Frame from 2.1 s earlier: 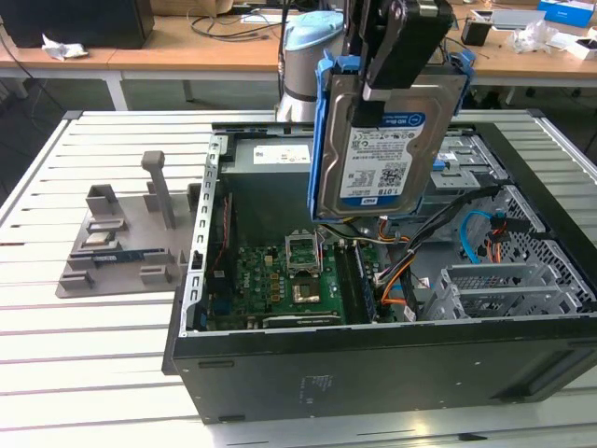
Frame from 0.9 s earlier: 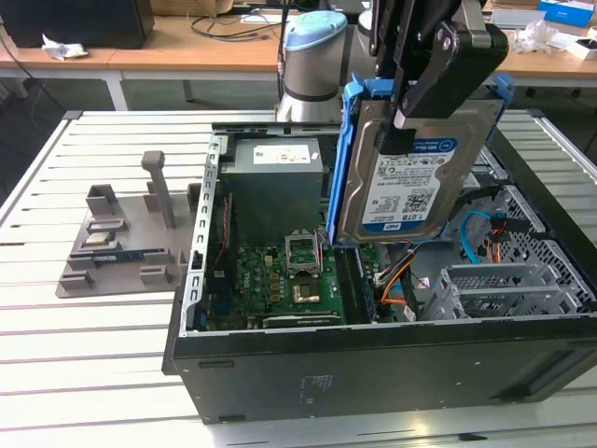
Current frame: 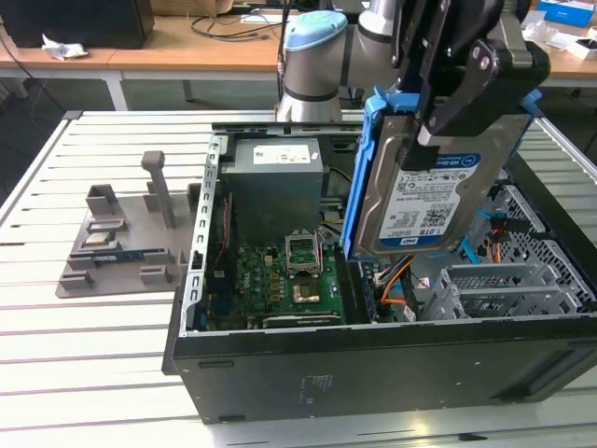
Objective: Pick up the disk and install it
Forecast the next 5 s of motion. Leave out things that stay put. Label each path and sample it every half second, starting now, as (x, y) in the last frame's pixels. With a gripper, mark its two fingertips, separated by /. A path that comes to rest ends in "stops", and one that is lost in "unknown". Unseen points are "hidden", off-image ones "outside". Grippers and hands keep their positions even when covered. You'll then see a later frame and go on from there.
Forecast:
hard disk in blue caddy: (432, 183) (439, 185) (449, 187) (462, 188) (475, 189) (490, 191) (510, 193) (527, 195) (539, 197) (542, 200) (545, 204)
gripper: (410, 144)/(423, 168) (421, 148)/(433, 173) (423, 146)/(435, 171) (434, 147)/(446, 171) (450, 149)/(463, 173) (472, 151)/(486, 175) (488, 153)/(503, 177) (507, 156)/(523, 180) (525, 158)/(541, 181) (541, 163)/(558, 187) (544, 169)/(561, 193)

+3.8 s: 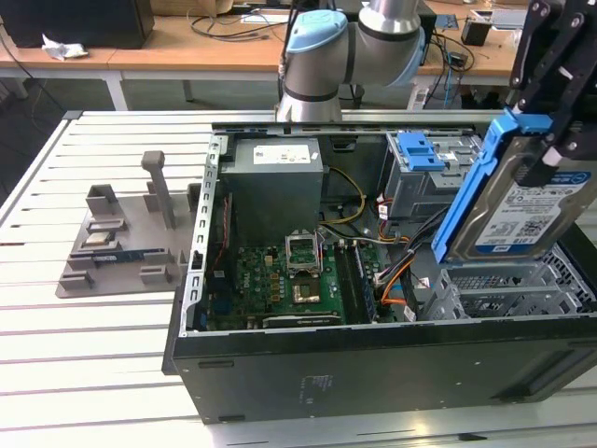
hard disk in blue caddy: (537, 196) (541, 199) (544, 202) (547, 206) (551, 209) (549, 214) (544, 221) (539, 227) (534, 234) (530, 239) (527, 244)
gripper: (516, 157)/(532, 181) (539, 160)/(555, 184) (544, 169)/(561, 193) (544, 169)/(561, 193) (544, 169)/(561, 193) (544, 169)/(561, 193) (538, 180)/(554, 203) (531, 188)/(546, 211) (526, 195)/(541, 219) (522, 203)/(536, 226) (518, 208)/(532, 231)

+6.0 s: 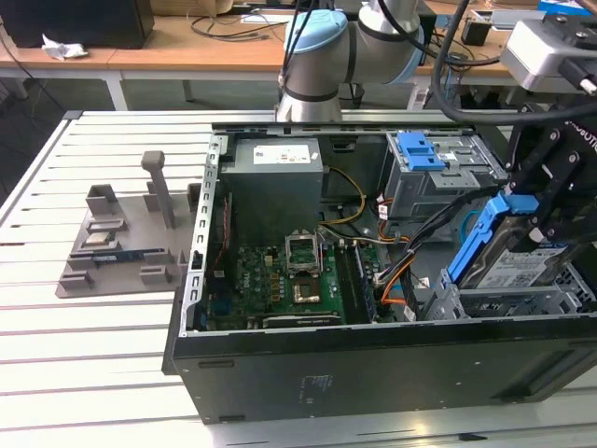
hard disk in blue caddy: (520, 255) (505, 275) (490, 295) (487, 299) stops
gripper: (510, 220)/(523, 243) (507, 225)/(519, 248) (506, 222)/(521, 250) (505, 222)/(521, 251) (509, 231)/(515, 243) (512, 237)/(512, 237) (517, 235)/(517, 236) (524, 237)/(524, 237) (531, 238)/(531, 238) (531, 238)/(531, 239) (526, 231)/(535, 246)

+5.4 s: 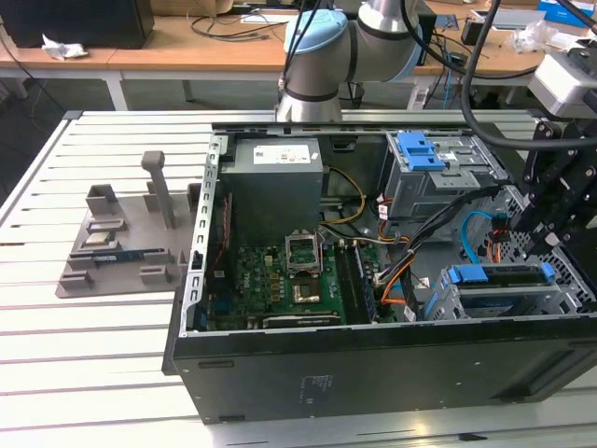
black power connector with orange wires: (511, 226) (511, 226) (511, 226) (511, 226) (511, 226) (511, 226) (509, 228) (507, 230) (509, 234) (513, 241) (515, 245)
gripper: (525, 227)/(537, 248) (528, 221)/(539, 240) (527, 219)/(538, 238) (523, 214)/(534, 233) (518, 210)/(529, 228) (516, 214)/(526, 232) (516, 215)/(526, 231) (519, 221)/(522, 225) (521, 223)/(523, 228) (526, 234)/(529, 239) (529, 239)/(532, 244)

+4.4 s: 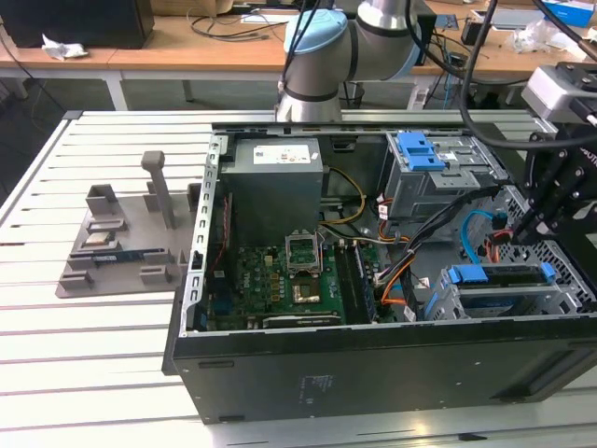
black power connector with orange wires: (512, 240) (514, 245) (516, 249) (515, 254) (514, 259) (513, 264) stops
gripper: (526, 233)/(529, 237) (528, 238)/(531, 243) (531, 244)/(534, 249) (530, 253)/(533, 258) (525, 257)/(528, 262) (524, 259)/(526, 265) (523, 261)/(526, 266) (521, 258)/(528, 269) (528, 249)/(535, 260) (542, 238)/(542, 239) (550, 226)/(551, 226)

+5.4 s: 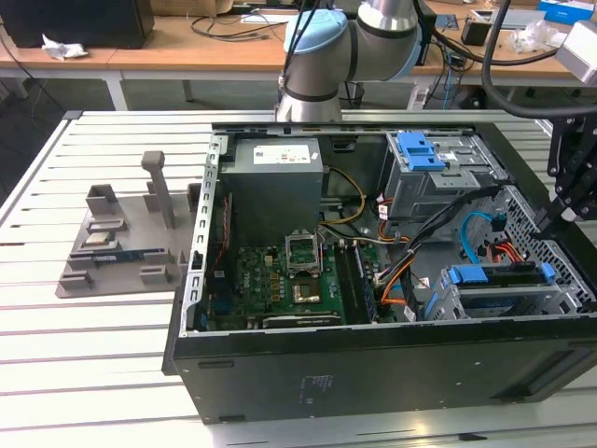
gripper: (550, 226)/(551, 226) (550, 226)/(551, 226) (549, 223)/(552, 229) (545, 218)/(556, 234) (537, 212)/(548, 228) (530, 208)/(540, 223) (514, 206)/(523, 221) (508, 206)/(517, 221) (503, 210)/(512, 225) (500, 215)/(509, 229) (499, 218)/(508, 232)

